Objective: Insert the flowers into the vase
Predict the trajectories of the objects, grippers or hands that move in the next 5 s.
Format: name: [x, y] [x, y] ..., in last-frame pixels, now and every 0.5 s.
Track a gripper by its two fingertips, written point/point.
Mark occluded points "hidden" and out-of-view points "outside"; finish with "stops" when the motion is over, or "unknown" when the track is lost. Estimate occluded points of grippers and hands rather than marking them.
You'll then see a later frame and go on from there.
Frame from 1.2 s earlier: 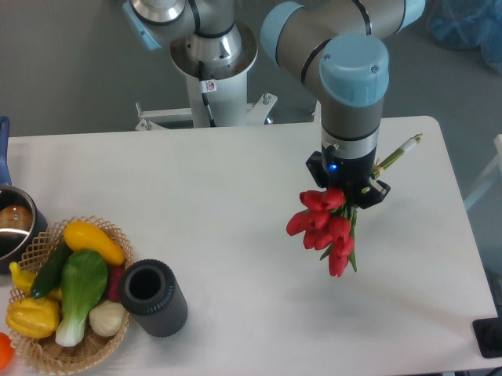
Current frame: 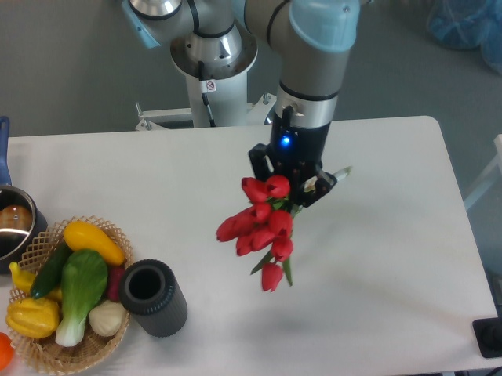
red tulip bouquet: [268, 223] [215, 232] [167, 231] [168, 220] [170, 208] [168, 202] [155, 218] [145, 230] [141, 240] [139, 255] [137, 264]
gripper: [282, 211]/[282, 211] [211, 239]/[211, 239] [180, 235]/[180, 235] [174, 233]/[174, 233] [173, 217]/[173, 217] [173, 216]/[173, 216] [154, 227]/[154, 227] [140, 238]/[140, 238] [140, 244]/[140, 244] [142, 265]/[142, 265] [148, 284]/[147, 282]

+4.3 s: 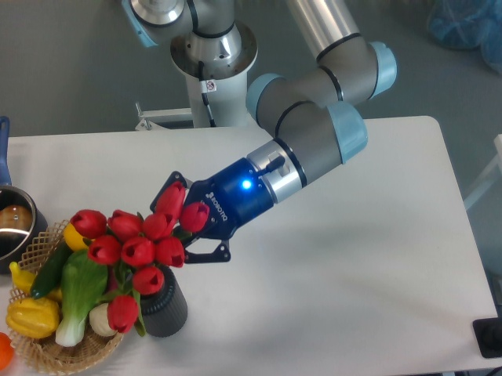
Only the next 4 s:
red tulip bouquet: [140, 251] [138, 261] [135, 271] [132, 280] [130, 286] stops
gripper: [138, 255]/[138, 255] [145, 278]/[144, 277] [149, 292]/[147, 289] [148, 293]/[130, 264] [163, 300]/[133, 254] [176, 299]/[144, 255] [219, 293]/[182, 252] [284, 274]/[242, 244] [351, 245]/[308, 224]

